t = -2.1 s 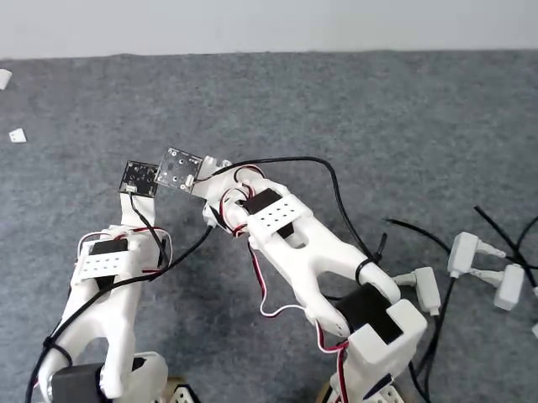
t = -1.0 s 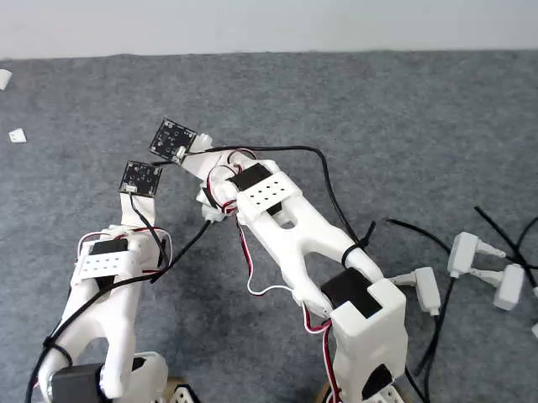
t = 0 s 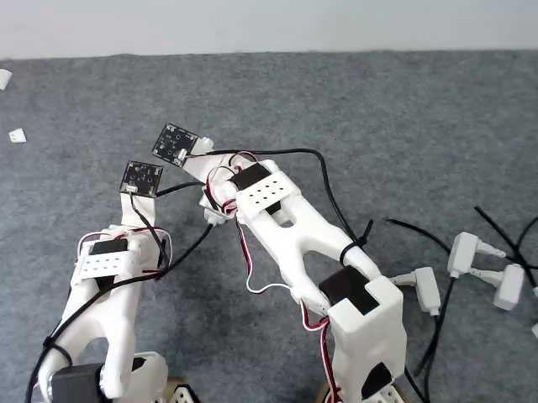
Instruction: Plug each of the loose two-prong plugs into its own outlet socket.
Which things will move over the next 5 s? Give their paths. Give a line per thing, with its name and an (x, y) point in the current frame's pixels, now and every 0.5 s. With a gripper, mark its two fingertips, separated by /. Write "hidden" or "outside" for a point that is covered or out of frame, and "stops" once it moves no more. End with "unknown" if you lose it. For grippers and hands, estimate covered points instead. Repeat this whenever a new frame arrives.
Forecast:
left gripper: (140, 244)/(153, 246) (140, 244)/(153, 246) (140, 244)/(153, 246) (140, 244)/(153, 246) (140, 244)/(153, 246) (140, 244)/(153, 246) (140, 244)/(153, 246) (137, 245)/(150, 246) (128, 242)/(141, 243) (124, 240)/(137, 241) (124, 239)/(137, 240)
right gripper: (212, 205)/(227, 186) (212, 207)/(225, 187) (206, 202)/(220, 182) (208, 199)/(223, 182) (212, 196)/(230, 183) (214, 198)/(232, 186) (211, 202)/(231, 192) (211, 205)/(233, 201) (209, 204)/(232, 203) (210, 202)/(234, 202) (218, 199)/(242, 199)

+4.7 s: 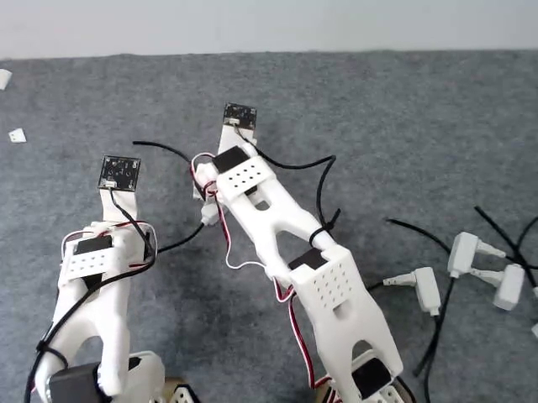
white socket with black cord: (216, 205) (230, 211) (288, 217) (382, 229) (433, 261) (436, 271) stops
white plug with black cord: hidden hidden hidden (380, 198) (437, 235) (441, 247) stops
left gripper: (124, 240)/(137, 241) (124, 238)/(137, 239) (122, 235)/(136, 235) (120, 233)/(133, 233) (116, 242)/(129, 242) (111, 256)/(123, 256) (113, 276)/(124, 275) (118, 294)/(129, 293) stops
right gripper: (212, 201)/(236, 201) (223, 198)/(246, 197) (282, 197)/(305, 199) (380, 205)/(403, 212) (434, 232)/(459, 246) (447, 243)/(468, 253) (443, 261)/(457, 267) (430, 283)/(440, 287) stops

